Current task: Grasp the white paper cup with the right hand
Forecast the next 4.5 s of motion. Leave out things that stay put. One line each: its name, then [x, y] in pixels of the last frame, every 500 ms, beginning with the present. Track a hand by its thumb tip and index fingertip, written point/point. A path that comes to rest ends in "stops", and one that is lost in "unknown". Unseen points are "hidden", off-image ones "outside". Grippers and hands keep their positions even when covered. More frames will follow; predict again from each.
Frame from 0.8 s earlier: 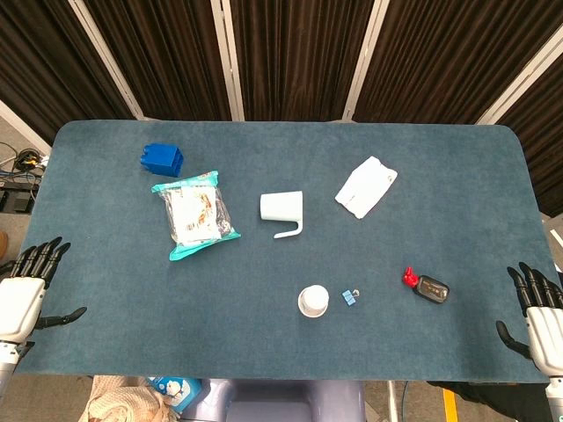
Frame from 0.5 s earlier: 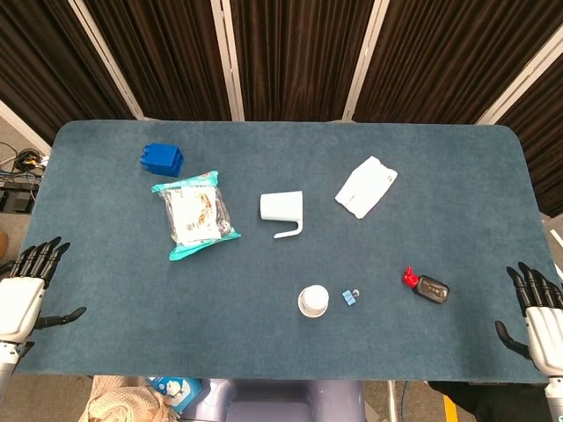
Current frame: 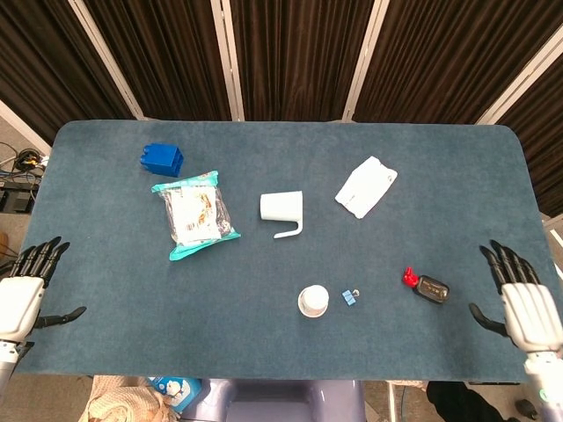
white paper cup: [313, 301] [313, 301] [313, 301] [313, 301] [314, 300] [319, 294] [338, 286] [353, 296] [353, 297] [355, 292]
right hand: [470, 304]/[480, 246] [401, 304]/[393, 250] [342, 307]/[319, 256] [327, 320]/[302, 272] [325, 321]/[306, 283] [325, 310]/[314, 282] [343, 302]/[332, 274] [356, 309]/[345, 282] [355, 310]/[345, 284] [366, 307]/[347, 258]

